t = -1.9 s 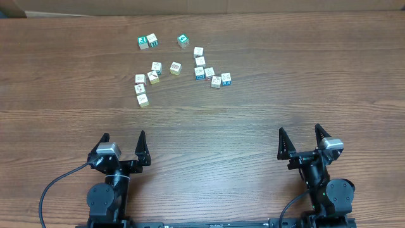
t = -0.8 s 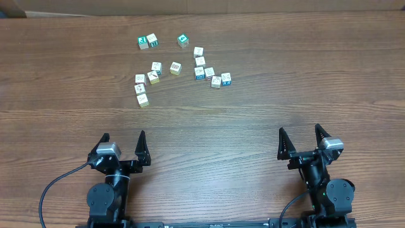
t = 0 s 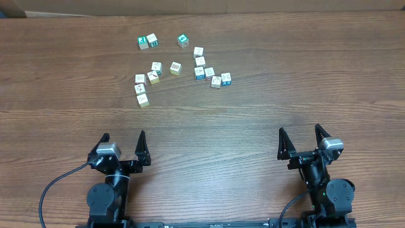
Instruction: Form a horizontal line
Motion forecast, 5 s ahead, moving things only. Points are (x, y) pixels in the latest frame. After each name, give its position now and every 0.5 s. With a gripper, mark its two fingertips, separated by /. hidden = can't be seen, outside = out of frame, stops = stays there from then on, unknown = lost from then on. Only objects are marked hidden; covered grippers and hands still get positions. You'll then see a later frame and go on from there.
robot's left gripper: (108, 136)/(140, 133) (108, 136)/(140, 133) (108, 136)/(140, 133) (108, 136)/(140, 133) (108, 136)/(140, 133) (107, 135)/(140, 132) (100, 124)/(136, 126) outside/(72, 168) outside/(42, 5) outside (93, 28)/(119, 26)

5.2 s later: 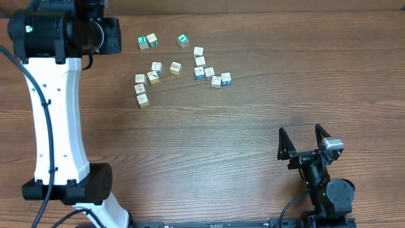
white block with yellow side: (143, 100) (143, 100) (143, 100) (143, 100) hidden hidden hidden hidden (144, 93) (151, 102) (161, 112)
white picture block: (140, 80) (140, 80) (140, 80) (140, 79) (139, 74) (138, 69) stops
robot's left gripper: (109, 41)/(110, 41) (120, 74)/(120, 74) (134, 108)/(135, 108) (140, 114)/(140, 114) (141, 94)/(141, 94) (137, 87)/(146, 84) (136, 90)/(147, 86) (136, 87)/(145, 84) (139, 90)/(144, 88) (145, 113)/(151, 110) (161, 116)/(167, 115)

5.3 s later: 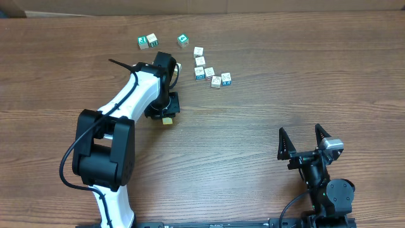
white block with yellow side: (167, 118) (167, 119) (168, 119) (167, 120) (167, 120) (167, 120) (166, 120) (165, 121) (172, 124) (173, 128) (173, 128)
robot's left gripper: (163, 118)/(169, 117) (164, 118)/(169, 116) (163, 118)/(169, 116) (160, 121)/(170, 119) (157, 122)/(173, 119) (158, 121)/(169, 118) (159, 120)/(168, 118) (159, 121)/(167, 120) (168, 123)/(175, 123) (167, 127)/(176, 126) (167, 127)/(176, 126)

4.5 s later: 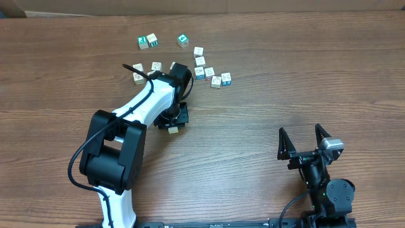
robot's left gripper: (167, 127)/(176, 126) (167, 127)/(176, 126) (169, 125)/(176, 124) (167, 124)/(179, 123) (163, 124)/(183, 123) (159, 124)/(187, 122) (162, 123)/(185, 122) (164, 122)/(184, 121) (151, 65)/(174, 62) outside (188, 44)/(204, 42)

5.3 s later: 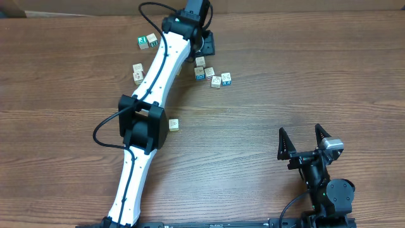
robot's left gripper: (194, 52)/(210, 50) (192, 62)/(208, 59) (193, 63)/(207, 61) (192, 63)/(203, 61) (193, 64)/(202, 62) (193, 55)/(204, 53) (194, 61)/(203, 60) (192, 64)/(199, 63) (186, 36)/(193, 35) (175, 36)/(183, 35) (192, 40)/(199, 39)

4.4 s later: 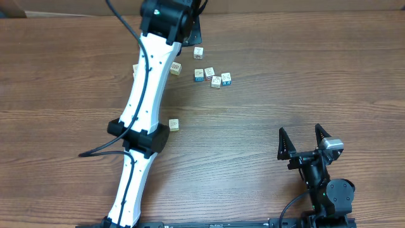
white picture block: hidden hidden hidden (190, 108) (194, 115) (194, 119) (194, 121) stops
robot's left gripper: (175, 38)/(182, 37) (190, 38)/(197, 38) (190, 66)/(197, 66) (189, 107)/(195, 107) (190, 113)/(195, 113) (189, 116)/(194, 115) (187, 117)/(198, 116) (189, 110)/(201, 108) (198, 104)/(198, 104) (194, 111)/(195, 111) (193, 113)/(193, 113)

